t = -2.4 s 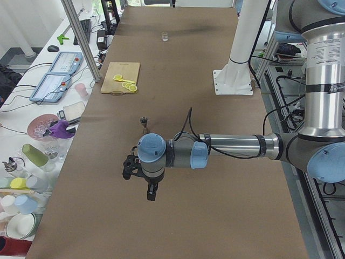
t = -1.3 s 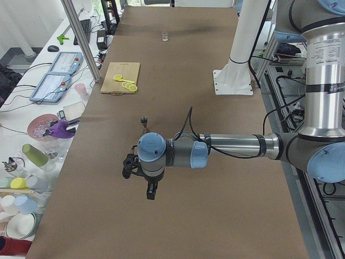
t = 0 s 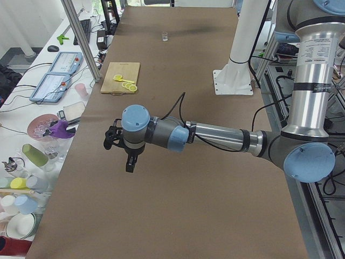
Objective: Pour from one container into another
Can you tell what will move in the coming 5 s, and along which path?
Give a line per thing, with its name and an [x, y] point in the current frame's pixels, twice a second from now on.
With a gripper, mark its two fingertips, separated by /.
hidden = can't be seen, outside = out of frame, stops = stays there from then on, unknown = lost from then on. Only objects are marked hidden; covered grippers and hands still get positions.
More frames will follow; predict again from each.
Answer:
robot's left gripper: [132, 169]/[137, 150] [123, 142]/[127, 124] [119, 116]/[124, 101] [122, 97]/[127, 84] [128, 89]/[133, 77] [139, 96]/[143, 85] [147, 101]/[150, 90] [146, 106]/[148, 95] [146, 121]/[147, 108] [146, 125]/[147, 113] [146, 128]/[146, 116]
robot's right gripper: [174, 7]/[174, 2] [173, 7]/[173, 2] [172, 8]/[171, 4] [172, 10]/[170, 5] [173, 10]/[171, 6] [174, 16]/[171, 11] [177, 20]/[172, 16] [178, 23]/[172, 21] [169, 24]/[162, 22] [166, 28]/[159, 25] [166, 33]/[160, 30]

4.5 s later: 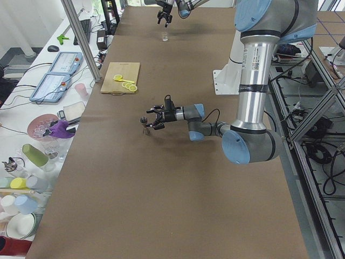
robot's left gripper: [146, 125]/[147, 113] [146, 128]/[146, 115] [145, 131]/[144, 118] [147, 130]/[146, 118] [148, 130]/[146, 118] [147, 132]/[146, 120] [147, 132]/[146, 122] [146, 130]/[145, 124] stops
robot's right gripper: [166, 28]/[159, 24] [166, 32]/[160, 30] [167, 34]/[161, 32] [167, 36]/[161, 33] [168, 38]/[162, 35] [169, 39]/[163, 36] [169, 40]/[163, 37] [169, 40]/[163, 37] [168, 40]/[163, 37] stops

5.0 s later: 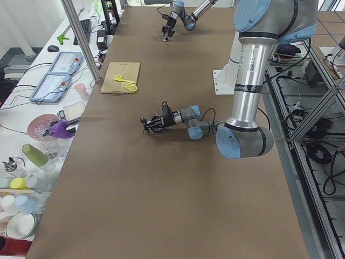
steel jigger: [144, 126] [144, 126] [144, 126] [144, 126] [144, 125] [144, 124] [143, 118] [142, 113] [144, 103] [149, 89] [154, 75]
small clear glass cup: [165, 37] [164, 34] [162, 31] [161, 28] [160, 26] [159, 25] [159, 26] [159, 26] [158, 26] stops
robot's left gripper: [145, 129]/[144, 126] [144, 129]/[143, 126] [144, 131]/[143, 122] [144, 130]/[143, 119] [141, 131]/[139, 119] [139, 130]/[138, 122] [138, 126]/[138, 124] [137, 119]/[137, 117] [137, 106]/[137, 103] [141, 94]/[142, 93] [148, 79]/[150, 78]
robot's right gripper: [166, 40]/[163, 39] [166, 40]/[162, 38] [166, 38]/[162, 36] [163, 32]/[159, 31] [161, 29]/[157, 28] [161, 29]/[157, 28] [163, 29]/[158, 28] [163, 30]/[158, 30] [162, 30]/[156, 30] [160, 30]/[155, 30] [159, 30]/[154, 30]

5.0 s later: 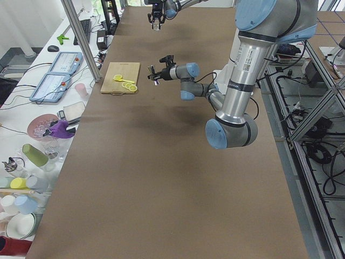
steel jigger: [154, 75] [160, 69] [163, 64] [162, 60] hidden hidden hidden hidden hidden hidden hidden
small clear glass cup: [156, 26] [155, 27] [155, 28] [156, 29] [156, 29] [157, 29] [157, 30] [159, 31] [163, 33] stops
robot's left gripper: [149, 78]/[150, 77] [160, 69]/[162, 68] [162, 65]/[164, 65] [162, 61]/[165, 61] [159, 57]/[161, 57] [158, 55]/[160, 56] [160, 55]/[162, 55] stops
robot's right gripper: [159, 30]/[154, 30] [159, 31]/[153, 31] [159, 33]/[154, 33] [159, 33]/[153, 33] [160, 34]/[154, 34] [161, 34]/[154, 34] [161, 35]/[155, 35] [163, 37]/[157, 37] [167, 41]/[161, 41] [169, 42]/[163, 43] [168, 43]/[162, 43]

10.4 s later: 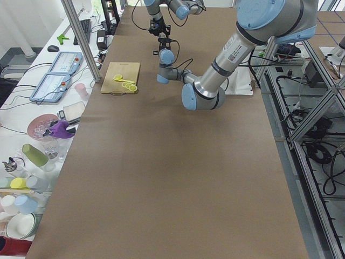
steel jigger: hidden hidden hidden hidden [156, 53] [153, 57] [146, 65] [140, 72] [137, 81] [138, 92] [139, 100]
small clear glass cup: [163, 35] [163, 35] [163, 34] [163, 31] [162, 25] [163, 20] [167, 18] [171, 15] [173, 15] [173, 19] [174, 22]
robot's left gripper: [161, 52]/[163, 52] [161, 52]/[163, 53] [161, 52]/[163, 53] [161, 52]/[163, 52] [158, 53]/[160, 53] [149, 55]/[152, 55] [141, 61]/[143, 60] [135, 71]/[137, 70] [133, 82]/[134, 81] [133, 95]/[134, 94] [135, 104]/[137, 102]
robot's right gripper: [168, 40]/[162, 40] [168, 39]/[162, 40] [169, 37]/[163, 38] [168, 36]/[162, 36] [165, 30]/[159, 30] [166, 24]/[160, 24] [171, 20]/[165, 20] [175, 17]/[170, 17] [176, 19]/[171, 18] [175, 21]/[170, 20] [175, 28]/[171, 26]

